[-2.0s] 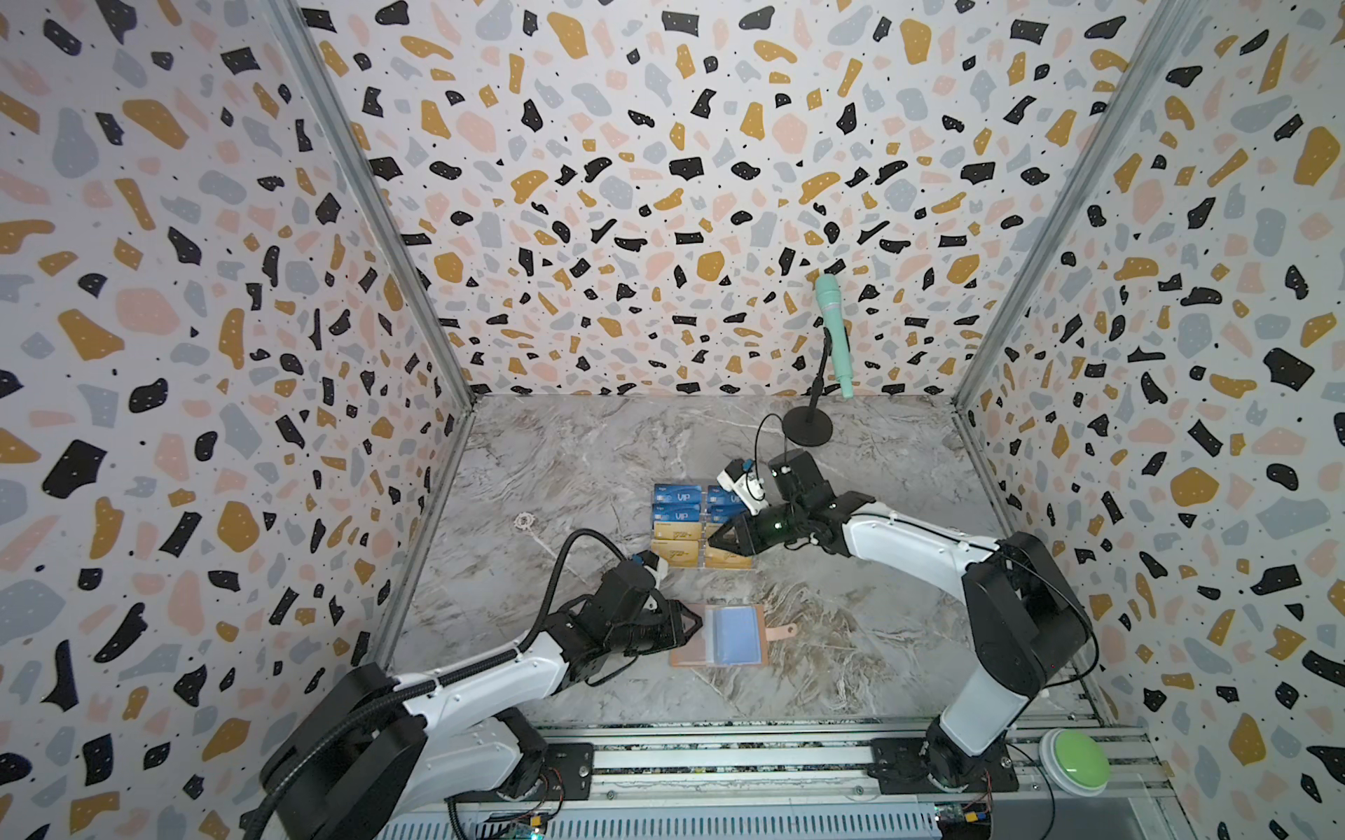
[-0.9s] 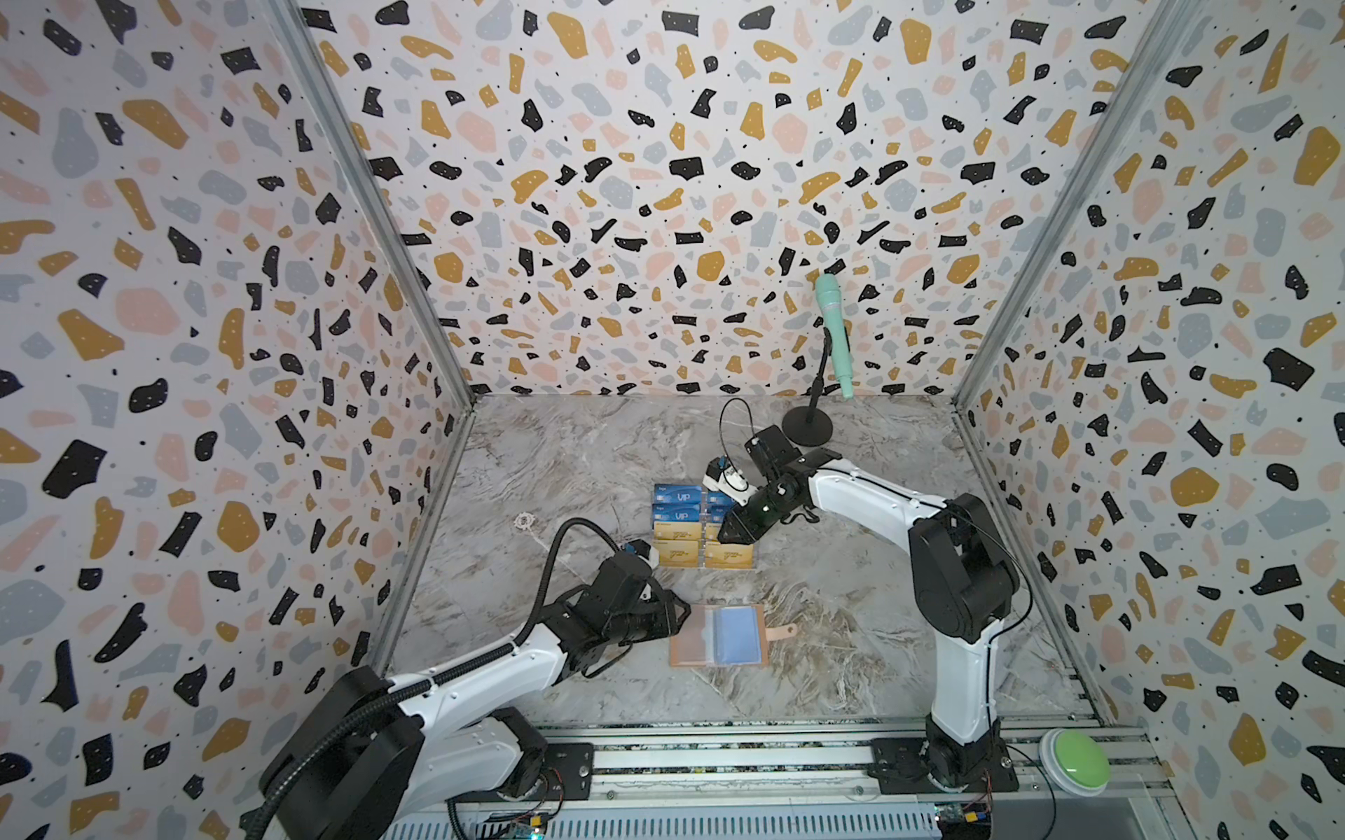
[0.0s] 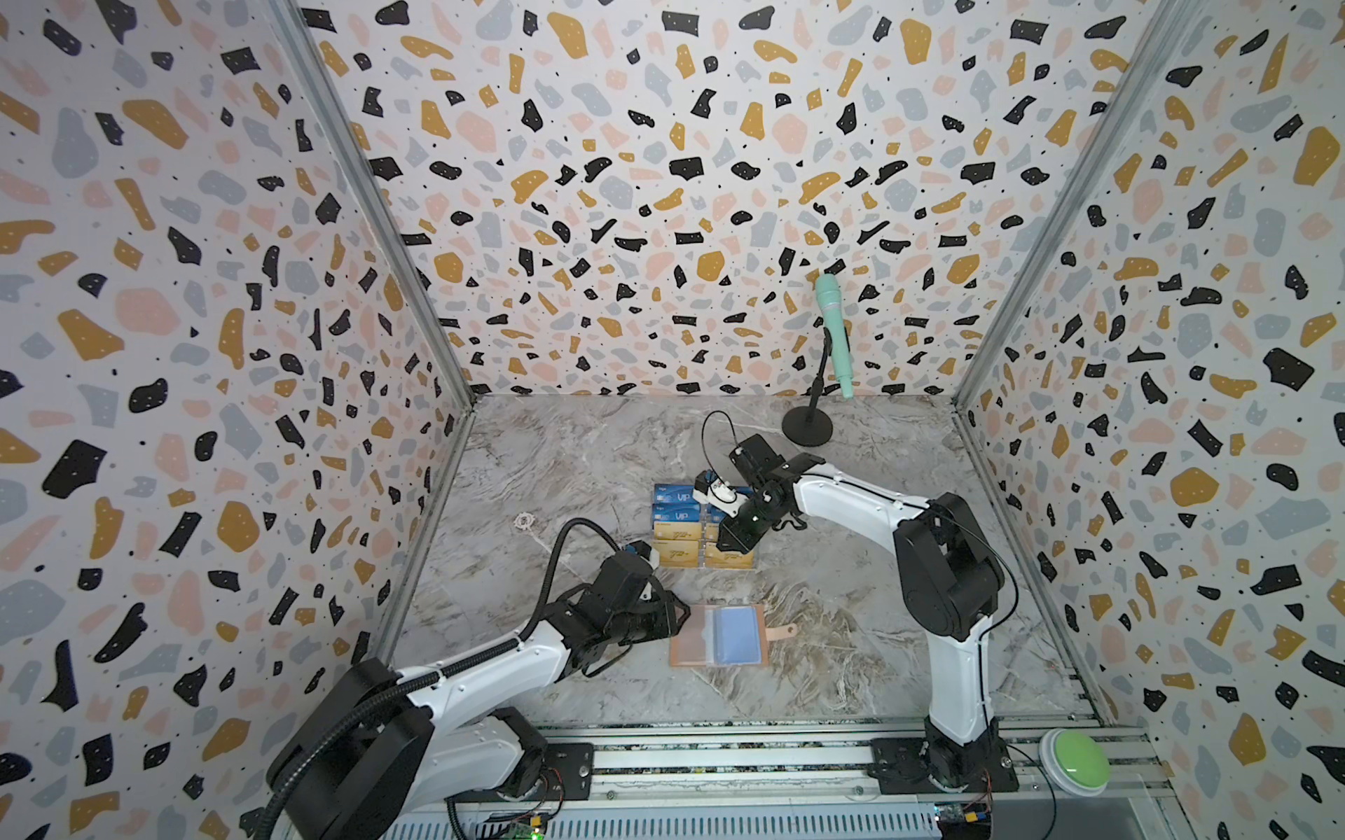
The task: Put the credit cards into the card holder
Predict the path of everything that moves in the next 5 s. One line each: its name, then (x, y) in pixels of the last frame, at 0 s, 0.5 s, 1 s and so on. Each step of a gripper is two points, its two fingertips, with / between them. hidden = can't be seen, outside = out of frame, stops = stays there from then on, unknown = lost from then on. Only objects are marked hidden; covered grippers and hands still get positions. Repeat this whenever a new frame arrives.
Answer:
gold credit card: (729, 556) (729, 556) (729, 556) (727, 554) (727, 546) (727, 572) (727, 628) stops
robot's right gripper: (718, 546)/(721, 542) (719, 549)/(723, 544) (721, 547)/(723, 545) (721, 547)/(721, 547) (716, 533)/(717, 532) (731, 553)/(731, 553) (735, 617)/(735, 617) stops

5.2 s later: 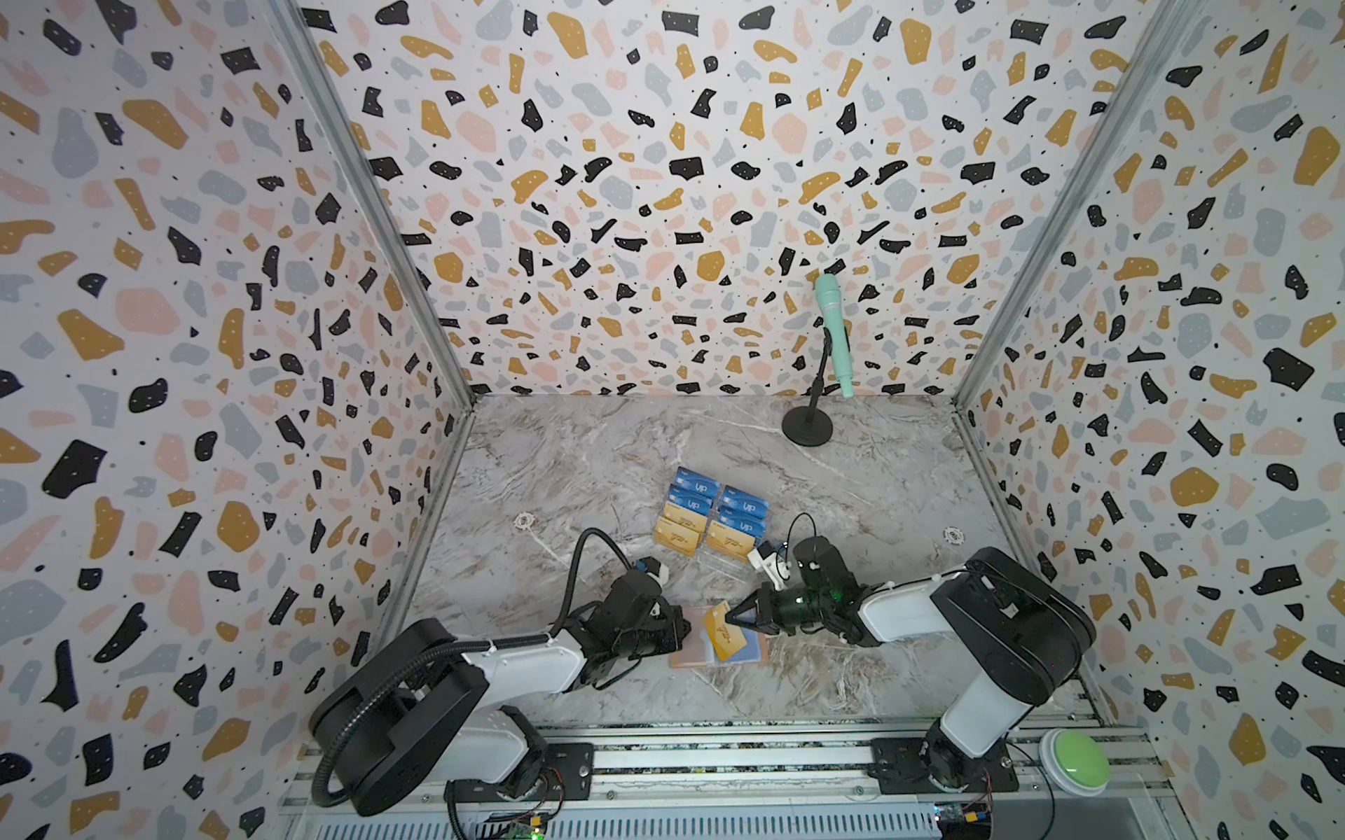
gold credit card: (721, 634) (717, 632) (714, 628) (713, 628) (712, 629) (712, 631) (709, 634) (699, 640) stops
robot's left gripper: (689, 629)/(690, 629) (689, 629)/(689, 629) (688, 630)/(688, 630) (686, 632)/(687, 632) (686, 632)/(686, 632) (680, 628)/(690, 626) (661, 638)/(677, 633) stops
robot's right gripper: (728, 618)/(728, 618) (722, 614)/(722, 614) (719, 615)/(719, 615) (717, 615)/(718, 615) (718, 617)/(718, 617) (717, 616)/(725, 618) (710, 625)/(722, 625) (700, 640)/(714, 639) (687, 644)/(701, 642) (694, 640)/(709, 638) (703, 633)/(717, 631)

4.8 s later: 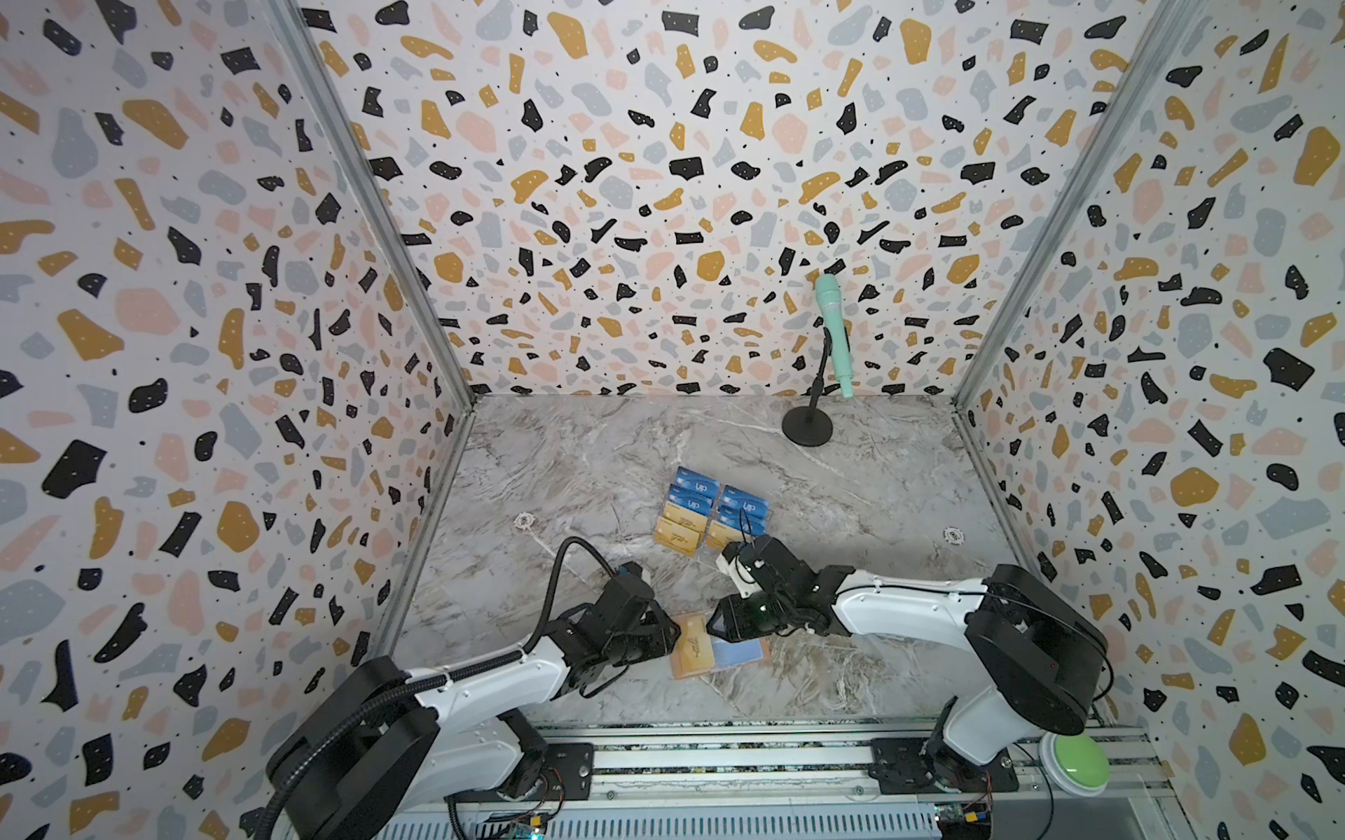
robot's left gripper: (664, 636)/(680, 632) (664, 638)/(679, 634) (668, 635)/(683, 631) (669, 635)/(684, 631) (669, 635)/(684, 631) (669, 635)/(684, 631) (670, 635)/(685, 631) (670, 635)/(685, 631) (661, 621)/(677, 619) (712, 621)/(726, 616) (717, 631)/(731, 625)
robot's right gripper: (706, 628)/(721, 626) (708, 635)/(715, 634) (732, 629)/(736, 628) (707, 630)/(711, 629) (704, 637)/(711, 635) (699, 638)/(705, 636) (700, 638)/(709, 636) (696, 639)/(706, 637) (704, 617)/(712, 615) (741, 627)/(747, 626) (745, 627)/(751, 626)

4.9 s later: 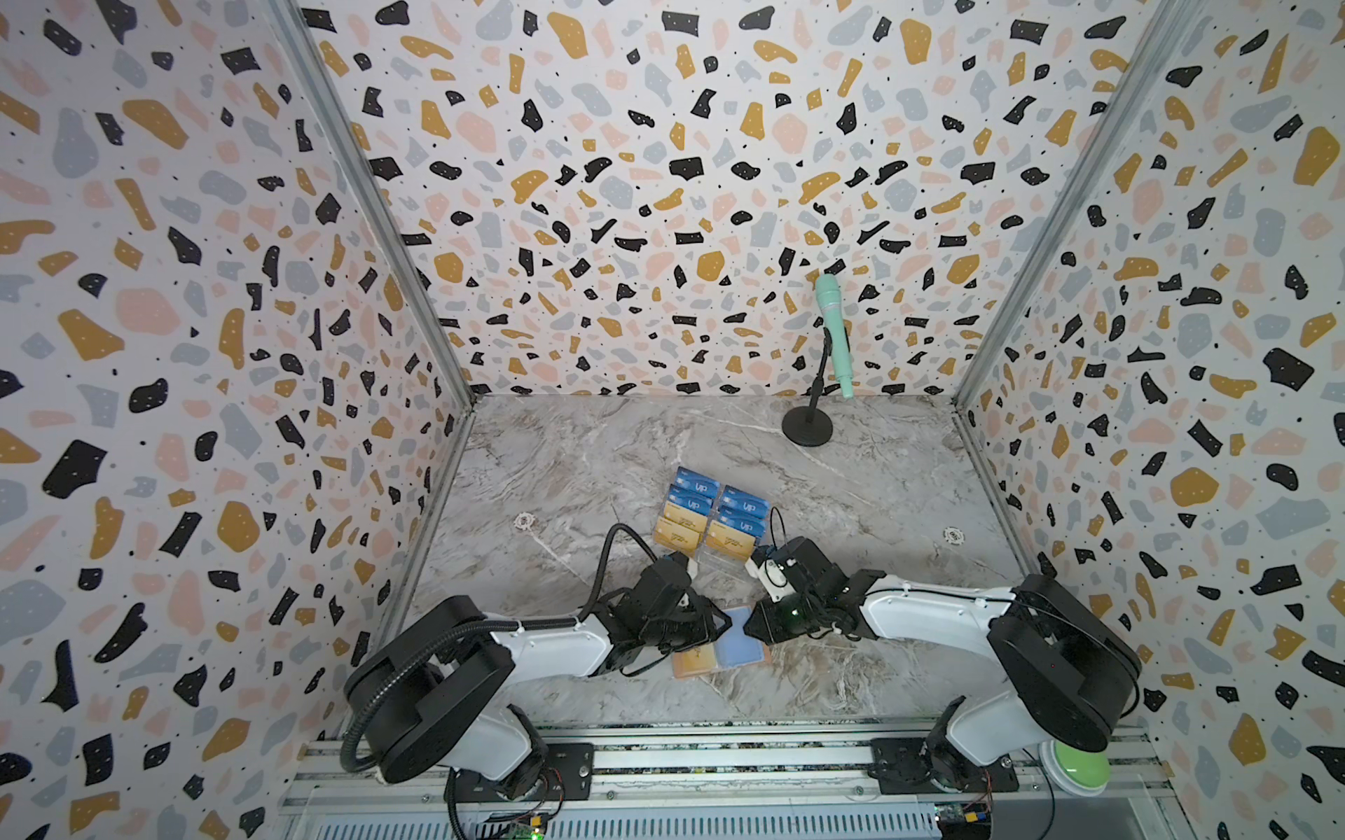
robot's left gripper: (717, 629)/(731, 624) (720, 632)/(733, 627) (723, 634)/(736, 629) (729, 633)/(741, 627) (732, 635)/(743, 628) (735, 634)/(736, 634) (732, 636)/(732, 636) (731, 638)/(731, 638) (722, 640)/(737, 632) (671, 628)/(690, 620) (672, 638)/(687, 633)
robot's right gripper: (745, 627)/(750, 626) (745, 627)/(751, 626) (745, 627)/(751, 626) (745, 627)/(751, 626) (746, 627)/(751, 626) (751, 619)/(756, 618) (757, 620)/(761, 619) (745, 629)/(748, 629) (736, 635)/(739, 634) (715, 651)/(718, 650) (705, 648)/(708, 648)

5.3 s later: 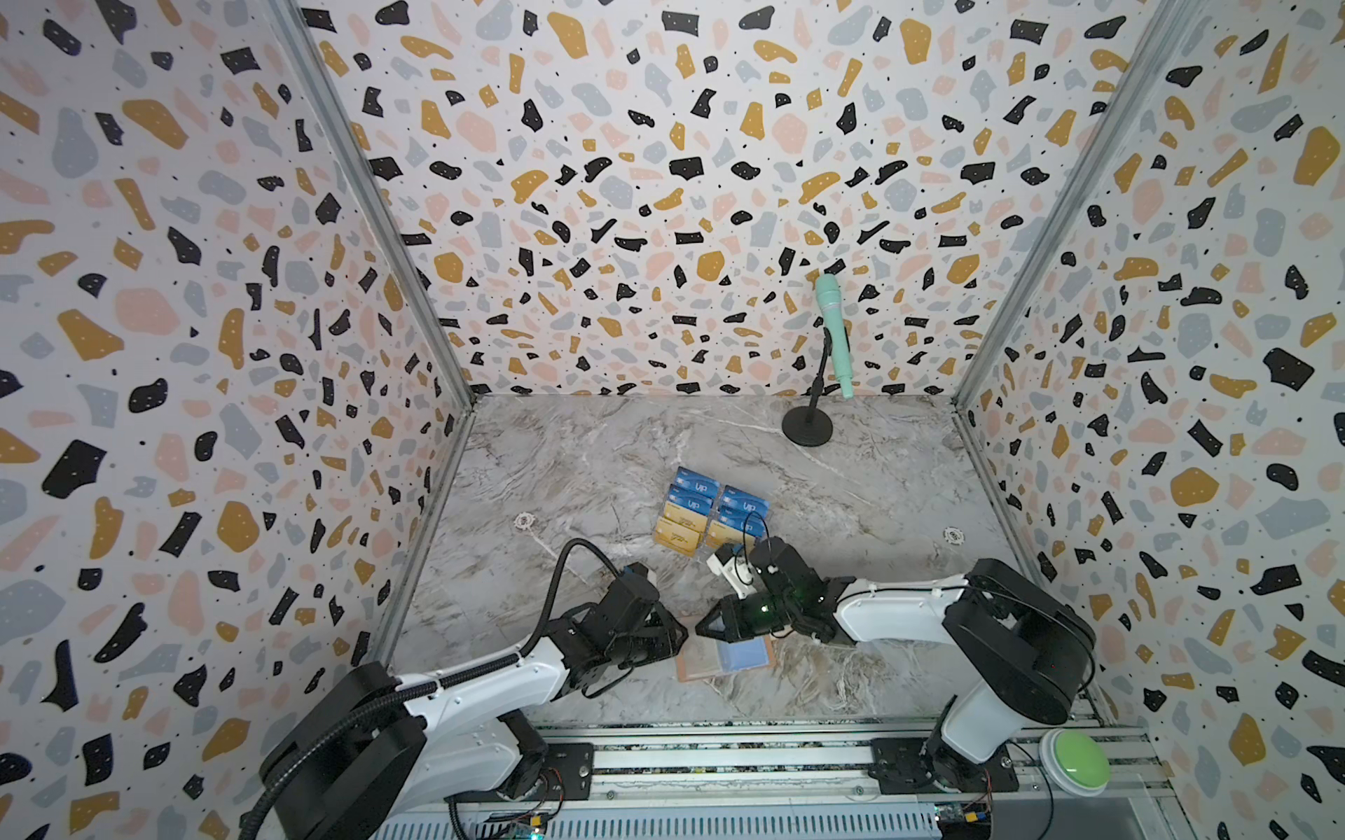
gold credit card: (729, 540) (729, 540) (729, 540) (729, 540) (729, 540) (728, 541) (728, 538) (731, 527) (734, 538) (736, 582) (737, 625)
robot's left gripper: (672, 638)/(686, 633) (663, 614)/(680, 610) (661, 613)/(678, 609) (661, 614)/(679, 610) (663, 616)/(680, 612) (663, 616)/(680, 612) (662, 617)/(679, 613) (659, 609)/(677, 605) (650, 588)/(668, 584) (690, 611)/(703, 609) (688, 634)/(697, 632)
robot's right gripper: (698, 627)/(701, 626) (712, 509)/(719, 506) (721, 518)/(729, 515) (722, 528)/(729, 524) (720, 531)/(725, 528) (720, 536)/(723, 534) (720, 532)/(721, 532) (723, 503)/(723, 502) (739, 557)/(739, 557) (733, 626)/(733, 626) (736, 630)/(737, 630)

